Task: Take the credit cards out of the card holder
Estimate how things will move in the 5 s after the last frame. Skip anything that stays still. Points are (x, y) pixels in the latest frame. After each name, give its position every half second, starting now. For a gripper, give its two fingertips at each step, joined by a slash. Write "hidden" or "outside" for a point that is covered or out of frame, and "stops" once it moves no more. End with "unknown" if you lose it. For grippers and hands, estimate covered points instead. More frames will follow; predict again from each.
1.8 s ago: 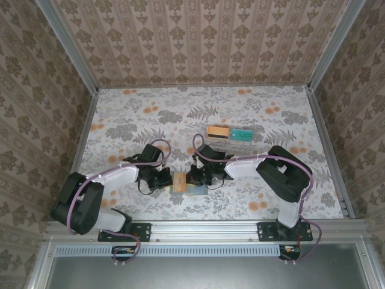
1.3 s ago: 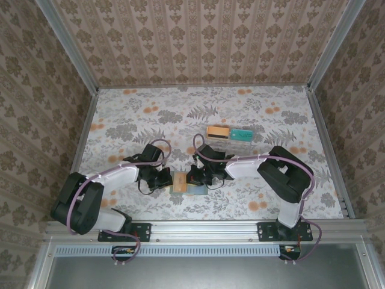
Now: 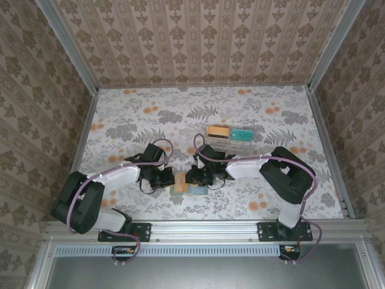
orange credit card: (181, 182) (181, 182) (183, 183) (188, 181) (194, 180) (200, 173) (210, 148) hidden hidden hidden hidden
robot's left gripper: (173, 184)/(173, 184) (173, 184)/(173, 184) (173, 184)/(173, 184) (173, 184)/(173, 184) (173, 184)/(173, 184) (172, 184)/(172, 184) (168, 166)/(178, 163) (161, 161)/(178, 154) (159, 159)/(176, 153) stops
robot's right gripper: (186, 182)/(189, 183) (187, 183)/(188, 183) (189, 183)/(190, 183) (188, 183)/(188, 183) (192, 181)/(192, 181) (203, 178)/(204, 178) (213, 153)/(214, 153) (222, 136)/(222, 135) (220, 132)/(220, 132) stops

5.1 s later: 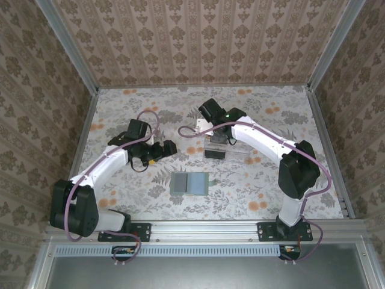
robot's left gripper: (158, 159)/(175, 152) (158, 159)/(174, 152) (158, 159)/(174, 152) (158, 159)/(175, 152) (158, 160)/(175, 153) (163, 172)/(177, 165) (169, 181)/(180, 176) (173, 182)/(182, 178) (174, 185)/(183, 181) (178, 184)/(188, 179) (181, 184)/(190, 179)
robot's right gripper: (219, 132)/(219, 131) (219, 133)/(220, 131) (220, 136)/(221, 131) (221, 131)/(222, 124) (220, 130)/(223, 122) (215, 138)/(217, 135) (202, 180)/(204, 180) (201, 185)/(203, 184) stops

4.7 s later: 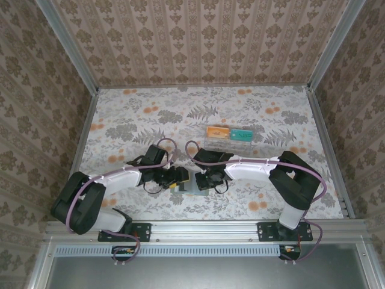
robot's left gripper: (179, 183)/(189, 179) (181, 181)/(191, 177) (187, 178)/(196, 175) (193, 177)/(201, 174) (176, 175)/(176, 175) (175, 180)/(175, 180) stops
robot's right gripper: (201, 186)/(203, 185) (200, 186)/(203, 185) (204, 184)/(207, 183) (210, 177)/(214, 176) (193, 174)/(196, 174) (188, 178)/(190, 179) (187, 181)/(190, 181) (188, 182)/(189, 182) (193, 182)/(194, 182) (188, 183)/(191, 184) (187, 184)/(191, 185)

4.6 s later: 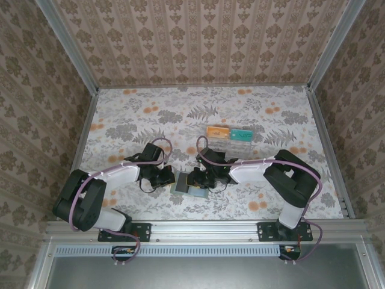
black credit card: (183, 182) (184, 182) (185, 182) (190, 178) (202, 168) (213, 158) stops
robot's left gripper: (174, 182)/(174, 182) (174, 182)/(174, 182) (174, 182)/(174, 182) (174, 182)/(174, 182) (174, 176)/(178, 174) (161, 163)/(177, 156) (156, 159)/(171, 151) (155, 159)/(170, 150) stops
robot's right gripper: (188, 183)/(192, 184) (187, 184)/(191, 185) (188, 184)/(189, 184) (196, 182)/(196, 182) (204, 178)/(204, 178) (212, 157)/(212, 157) (215, 151)/(215, 150) (216, 149)/(216, 149) (216, 152)/(216, 151) (216, 154)/(216, 154) (216, 156)/(216, 152)

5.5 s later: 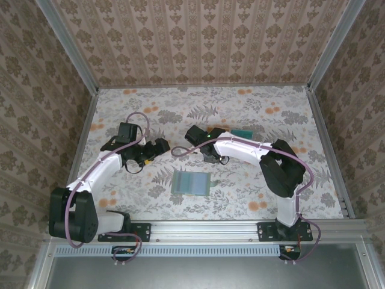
robot's left gripper: (154, 158)/(168, 149) (155, 159)/(169, 151) (159, 162)/(172, 154) (161, 163)/(175, 155) (164, 164)/(178, 157) (170, 168)/(182, 163) (175, 175)/(185, 171) (175, 180)/(185, 177) (175, 182)/(186, 179) (179, 182)/(189, 178) (182, 180)/(191, 176)
robot's right gripper: (218, 153)/(219, 149) (216, 150)/(218, 147) (209, 151)/(212, 150) (201, 162)/(203, 161) (201, 171)/(203, 170) (202, 176)/(205, 176) (205, 183)/(208, 183) stops

